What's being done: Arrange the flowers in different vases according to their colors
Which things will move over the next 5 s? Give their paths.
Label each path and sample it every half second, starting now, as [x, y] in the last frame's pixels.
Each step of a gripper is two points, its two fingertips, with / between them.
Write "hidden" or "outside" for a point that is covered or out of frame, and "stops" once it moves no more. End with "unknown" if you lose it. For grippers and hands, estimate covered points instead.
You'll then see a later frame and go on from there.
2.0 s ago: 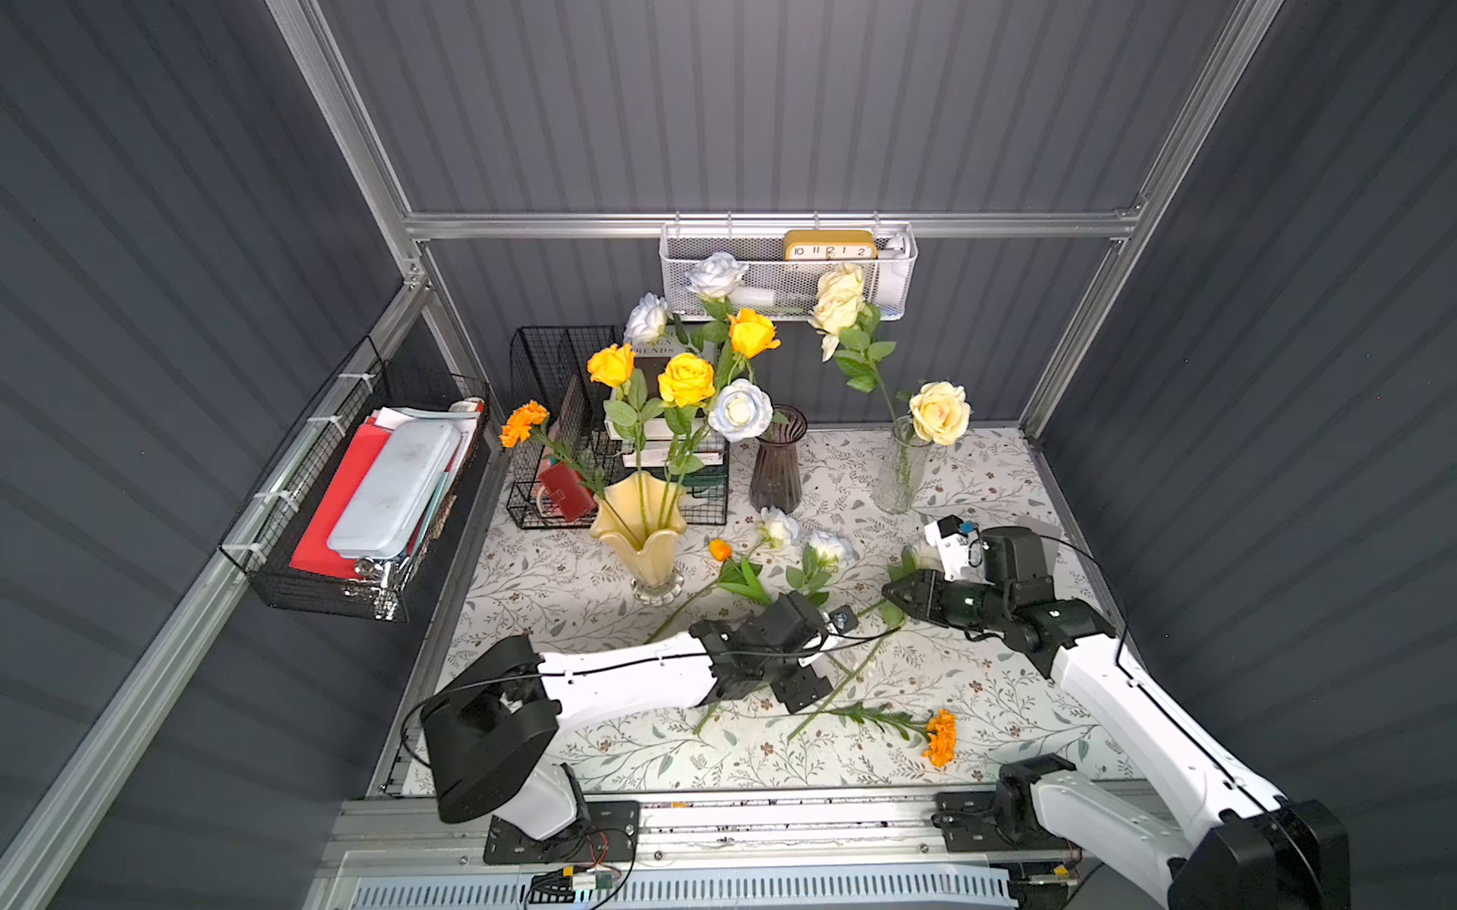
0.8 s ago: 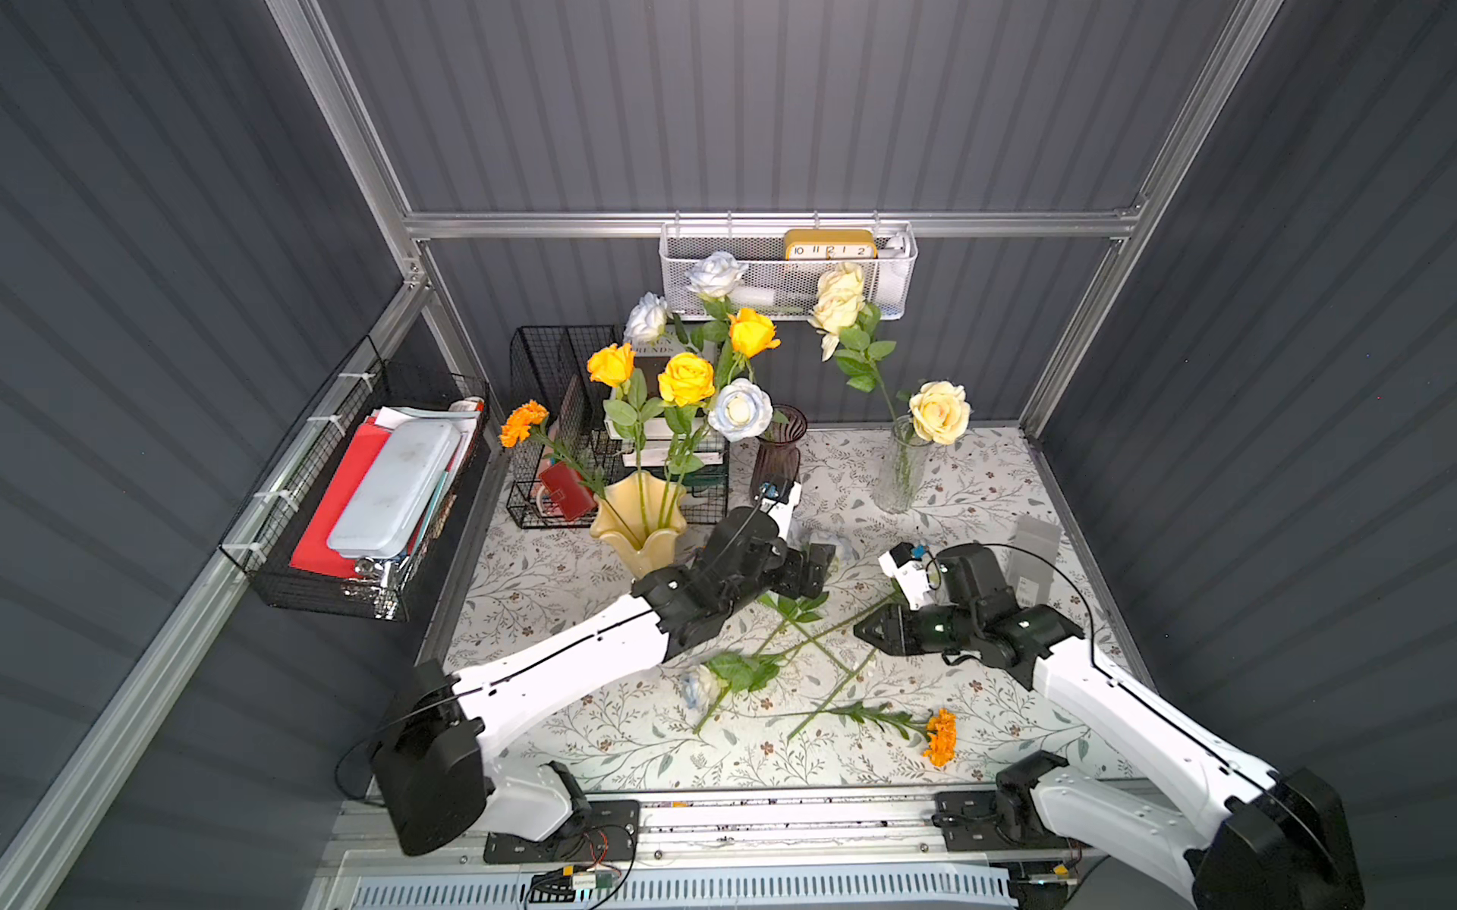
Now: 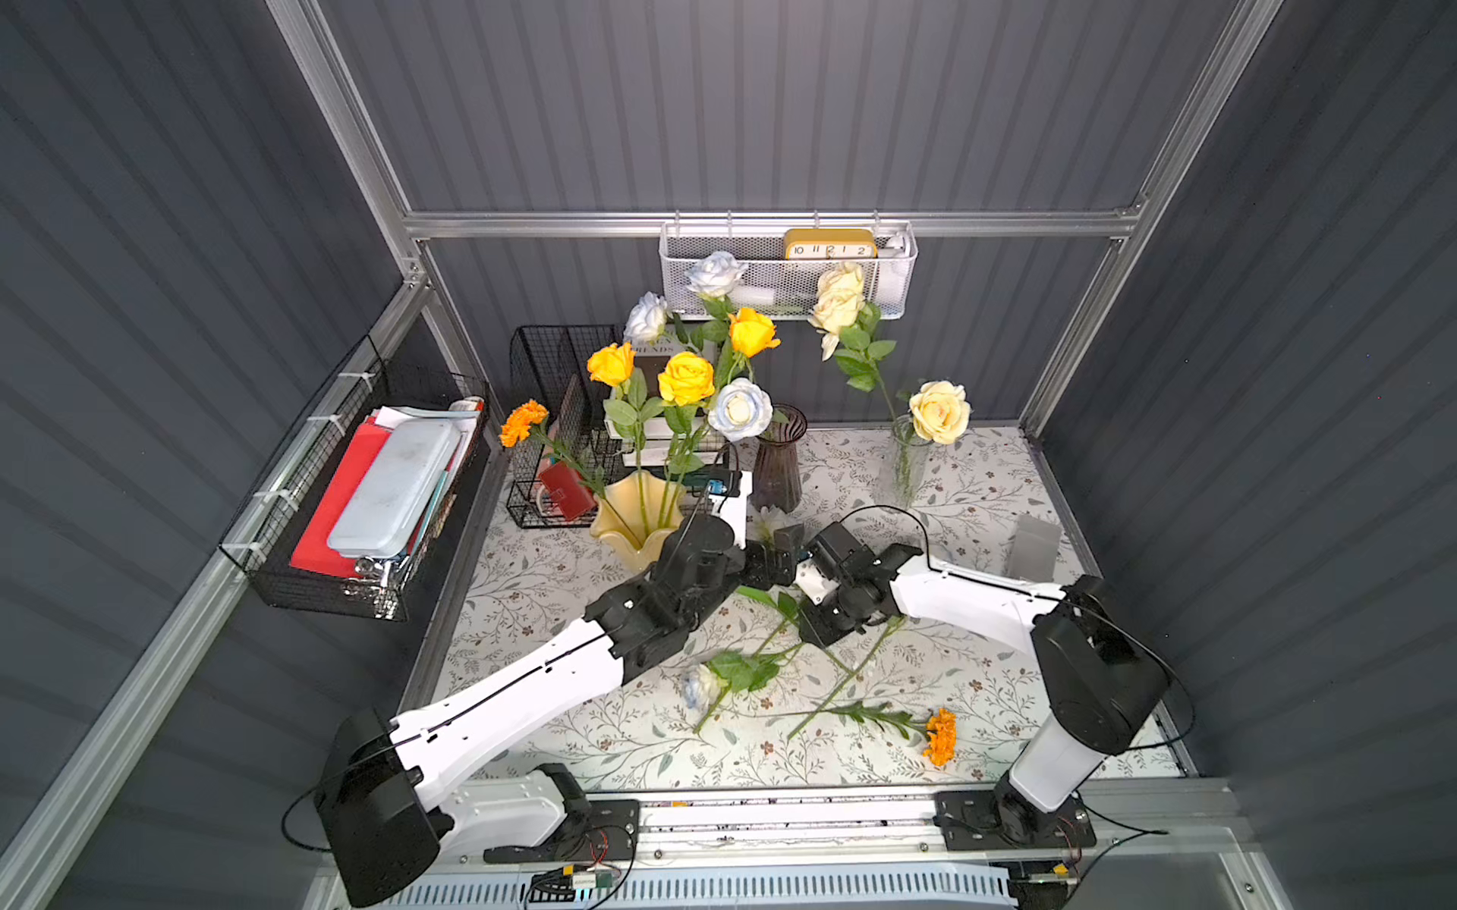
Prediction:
yellow tulip: [772, 601] [781, 598] [786, 585] [783, 544] [711, 486] [636, 390] [642, 450] [644, 478] stops
robot's left gripper: [742, 517]/[799, 529] [731, 521]/[788, 532] [723, 518]/[781, 527] [663, 505]/[727, 502] [589, 499]/[655, 483] [553, 503]/[620, 483] [557, 509]/[627, 492] [667, 502]/[733, 513] [793, 583]/[835, 625] [795, 630]/[820, 682] [789, 644]/[808, 695]
robot's right gripper: [802, 637]/[812, 630] [794, 631]/[802, 625] [803, 613]/[804, 612] [811, 587]/[812, 586] [739, 548]/[740, 547] [632, 438]/[633, 437] [617, 479]/[633, 461] [736, 502]/[757, 484] [917, 544]/[943, 552] [905, 562]/[929, 570] [900, 566]/[922, 573]

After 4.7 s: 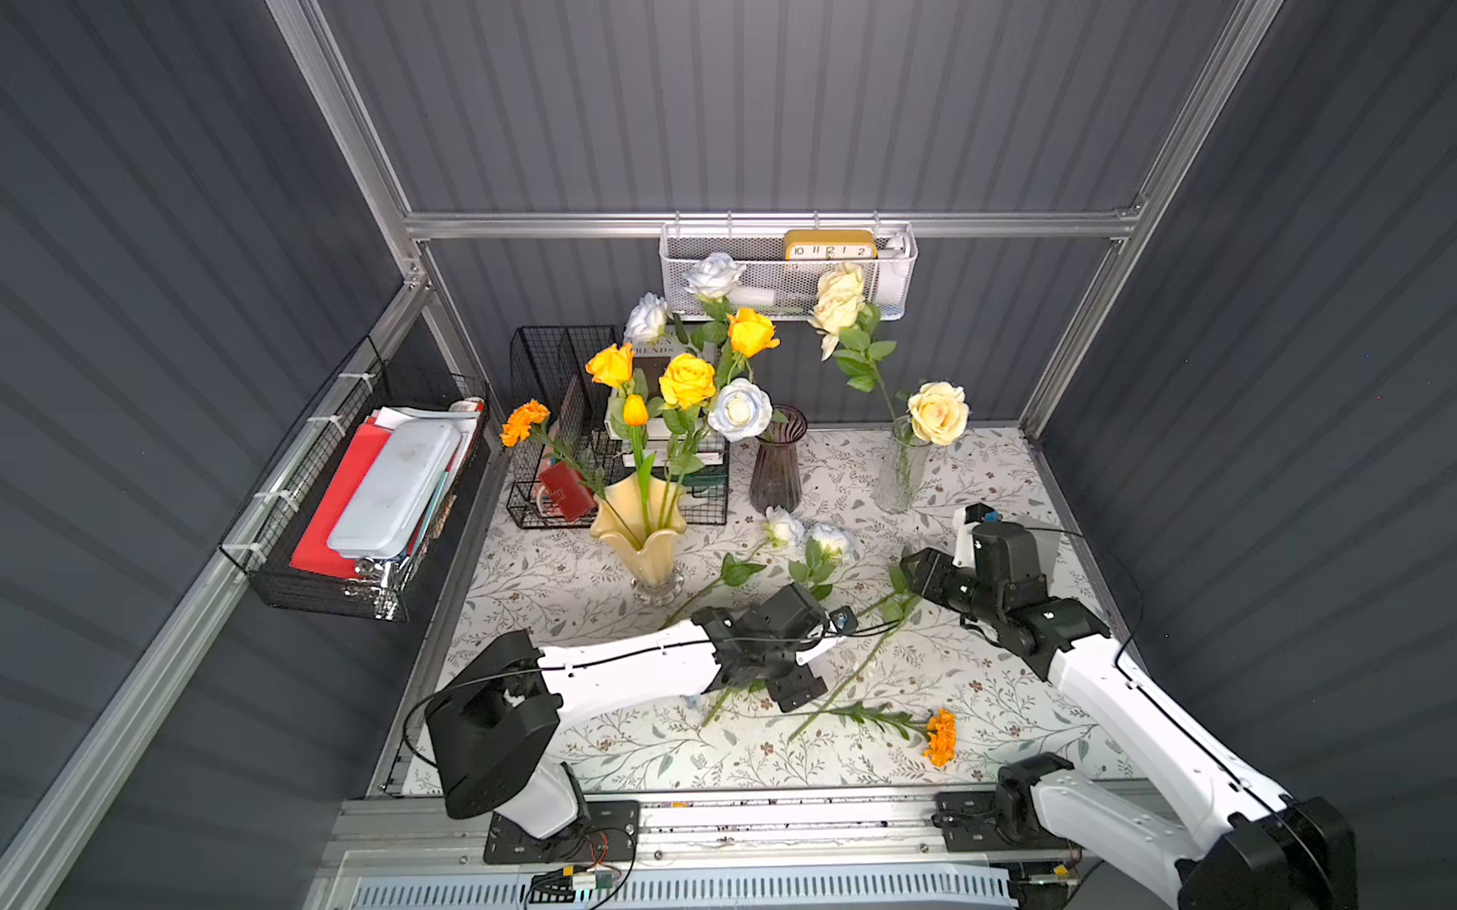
orange marigold: [879, 726] [879, 726] [879, 726] [879, 726] [879, 726] [879, 726] [882, 724] [882, 721] [880, 712] [876, 689] [876, 638]
robot's left gripper: [794, 632]/[816, 685] [789, 651]/[807, 701] [787, 661]/[804, 710] [784, 652]/[803, 702] [786, 667]/[802, 718] [791, 670]/[807, 718] [808, 678]/[820, 715] [826, 693]/[836, 725] [834, 702]/[837, 713] [836, 703]/[836, 704] [843, 653]/[843, 654]
robot's right gripper: [902, 563]/[925, 571] [899, 565]/[922, 572] [898, 568]/[919, 575] [896, 569]/[918, 576] [896, 570]/[917, 577] [895, 572]/[916, 578] [896, 575]/[917, 581] [898, 576]/[918, 583] [899, 578]/[919, 584] [903, 573]/[923, 579] [942, 524]/[966, 527]

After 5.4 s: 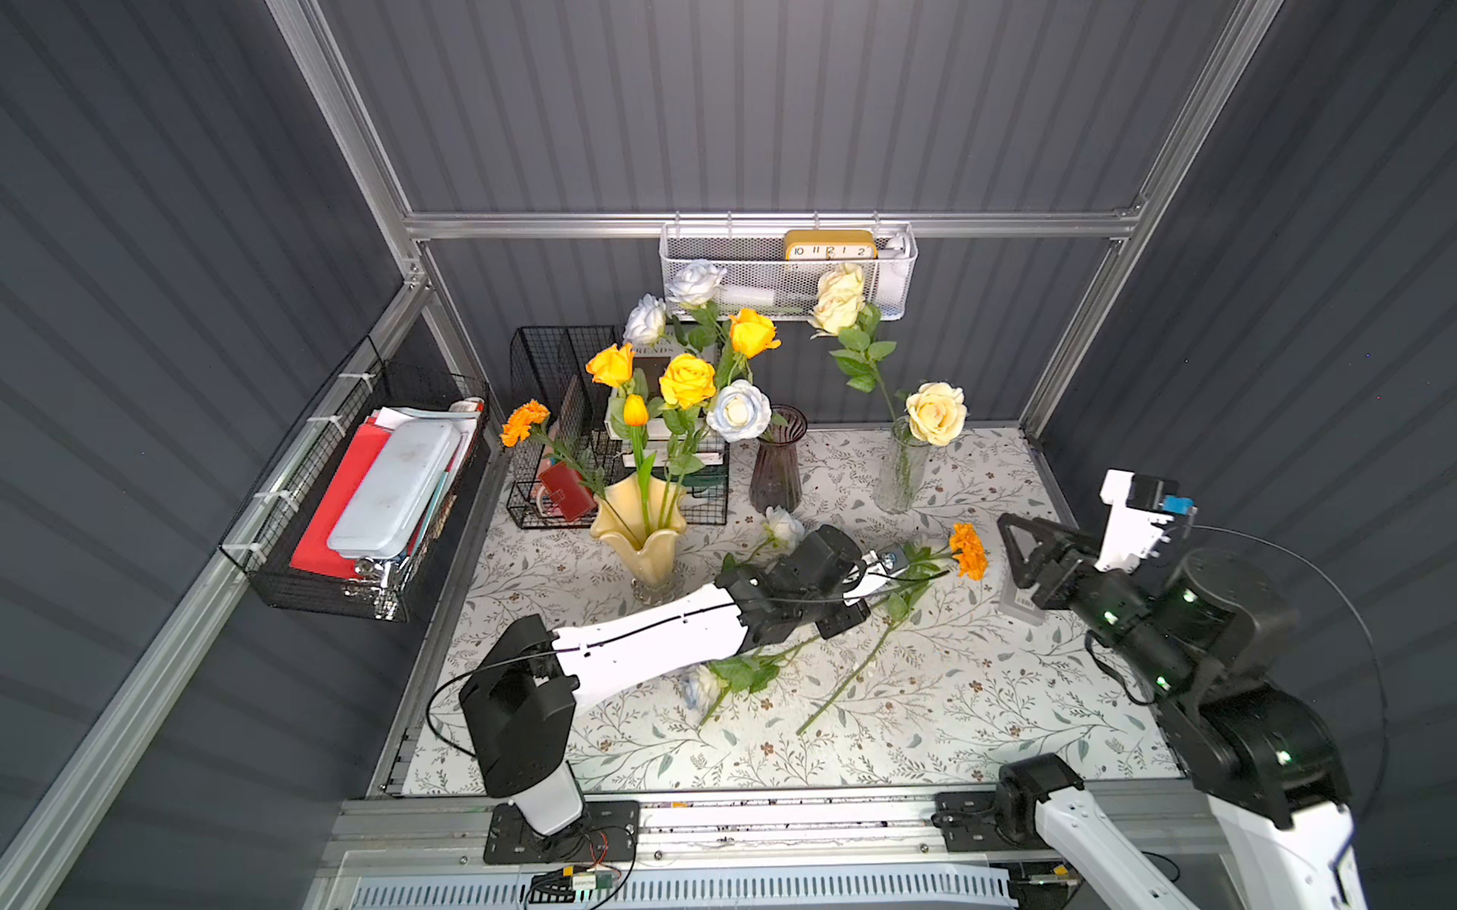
orange marigold: [899, 569] [902, 375] [817, 280] [690, 284] [651, 369] [617, 400] [610, 464] stops
robot's left gripper: [859, 583]/[860, 584] [855, 417]/[856, 418] [803, 310]/[804, 311] [699, 314]/[700, 315] [644, 393]/[645, 394] [615, 416]/[628, 419] [623, 414]/[692, 427] [786, 520]/[836, 555] [863, 584]/[899, 616] [865, 622]/[899, 649] [874, 625]/[903, 648]
robot's right gripper: [1000, 516]/[1029, 518] [1004, 540]/[1033, 537] [973, 557]/[1001, 559] [956, 560]/[983, 563] [941, 553]/[967, 556] [937, 557]/[963, 561] [934, 561]/[960, 566] [935, 579]/[958, 591] [971, 585]/[991, 604] stops

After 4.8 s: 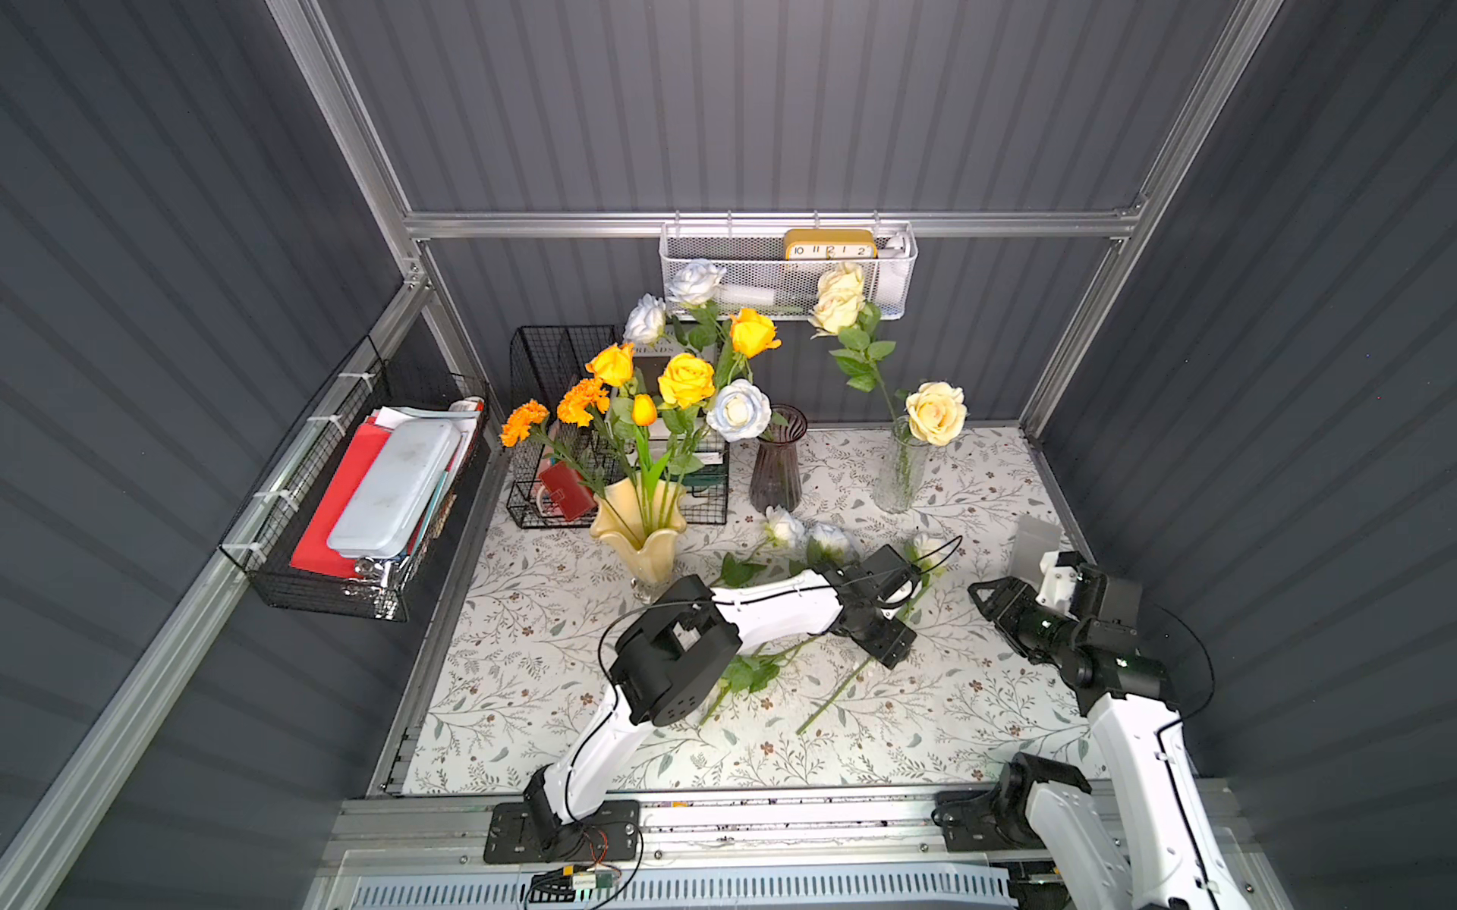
white rose: [888, 623] [888, 623] [881, 622] [872, 624] [884, 588] [920, 511] [865, 349] [834, 279] [823, 288] [800, 303] [790, 381]
robot's left gripper: [873, 630]/[905, 656] [875, 622]/[899, 641] [876, 629]/[884, 635] [872, 636]/[873, 637] [879, 610]/[880, 611] [913, 541]/[914, 542] [870, 394]/[872, 395] [822, 331]/[824, 332] [822, 324]/[823, 326] [814, 336]/[816, 337] [797, 340]/[823, 360]

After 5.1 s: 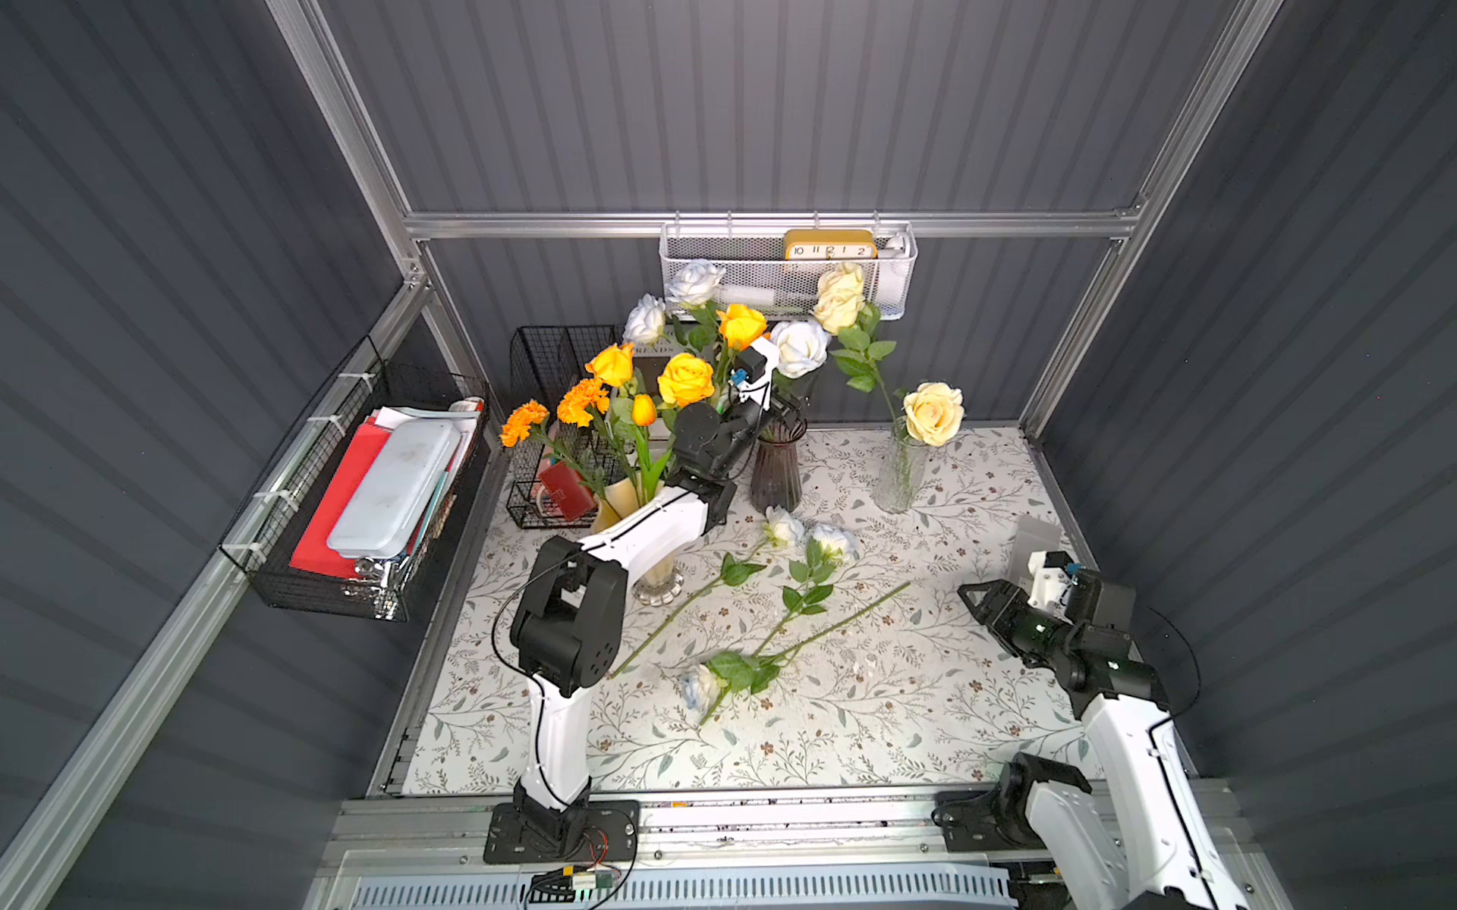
white rose: [788, 405] [809, 416] [826, 425] stops
robot's left gripper: [792, 338]/[826, 363] [777, 350]/[831, 373] [775, 430]/[832, 445] [762, 512]/[821, 529] [698, 563]/[755, 572] [689, 569]/[746, 577] [688, 570]/[746, 578] [682, 570]/[740, 578] [674, 573]/[733, 581] [671, 574]/[729, 581] [686, 612]/[737, 612]
robot's right gripper: [961, 590]/[978, 606] [955, 589]/[972, 606] [929, 597]/[945, 611] [840, 623]/[862, 611] [836, 657]/[841, 629] [821, 656]/[816, 630] [806, 647]/[804, 640] [800, 648]/[799, 647] [787, 654]/[787, 653] stops

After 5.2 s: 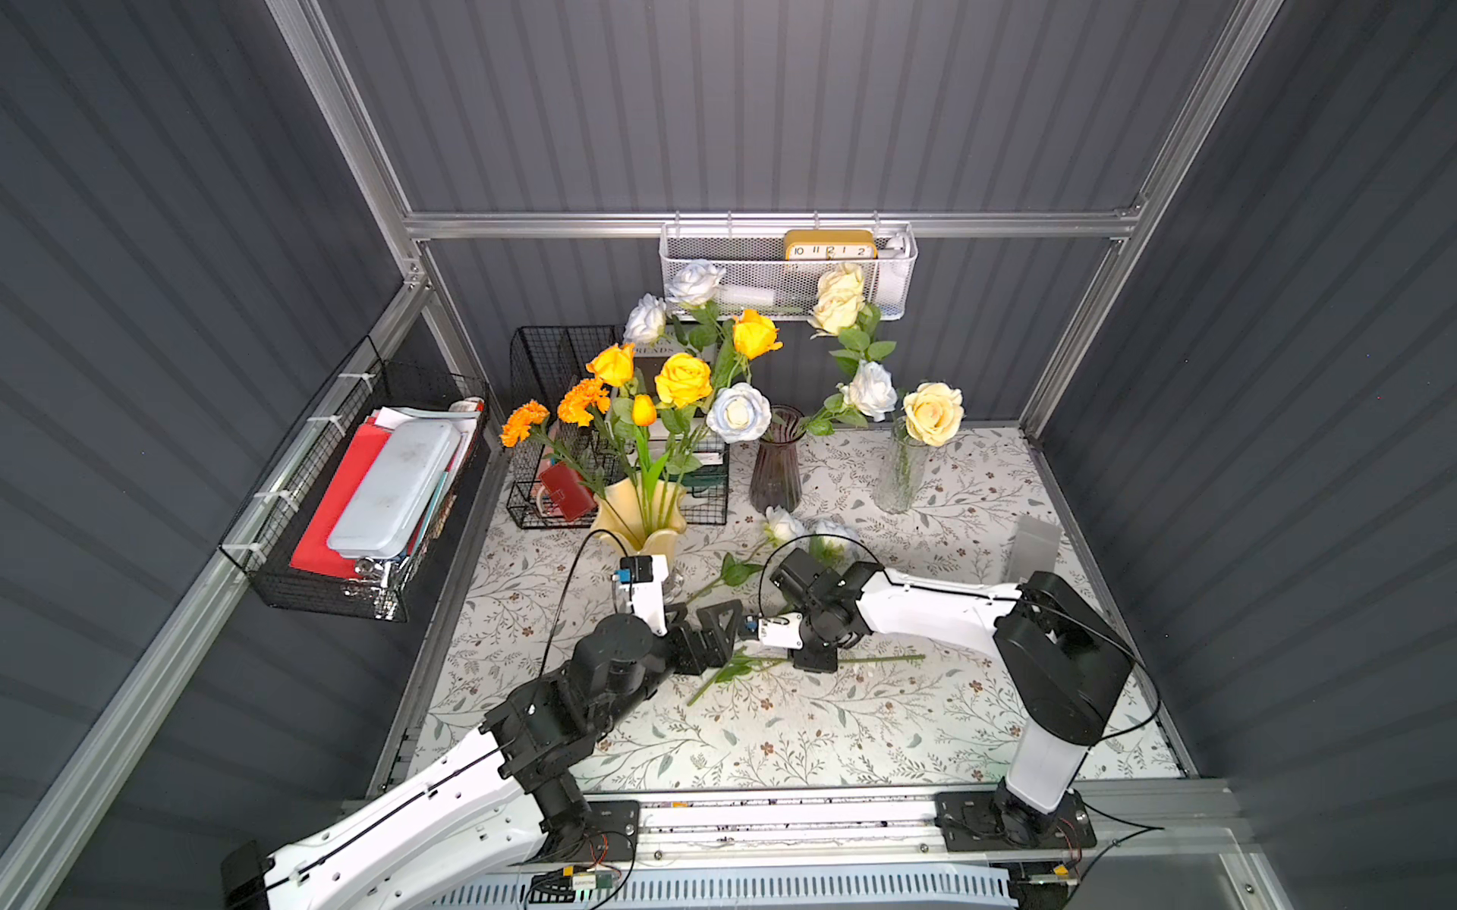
white rose: [774, 660] [774, 658] [774, 654] [775, 646] [780, 612] [769, 615] [758, 615] [750, 615] [738, 610] [724, 590] [713, 573]
robot's left gripper: [686, 604]/[737, 603] [689, 604]/[741, 605] [690, 606]/[741, 609] [688, 606]/[738, 609] [708, 624]/[753, 619] [744, 634]/[779, 614] [779, 647]/[807, 623] [781, 643]/[808, 614] [789, 617]/[804, 603] [795, 601]/[797, 600] [790, 576]/[792, 576]
robot's right gripper: [795, 661]/[794, 649] [857, 635]/[860, 609] [896, 670]/[899, 640] [892, 653]/[892, 648] [888, 656]/[889, 654] [892, 670]/[892, 668] [893, 669]/[894, 667] [889, 671]/[889, 668] [880, 673]/[881, 670] [874, 675]/[875, 670] [903, 694]/[924, 620]

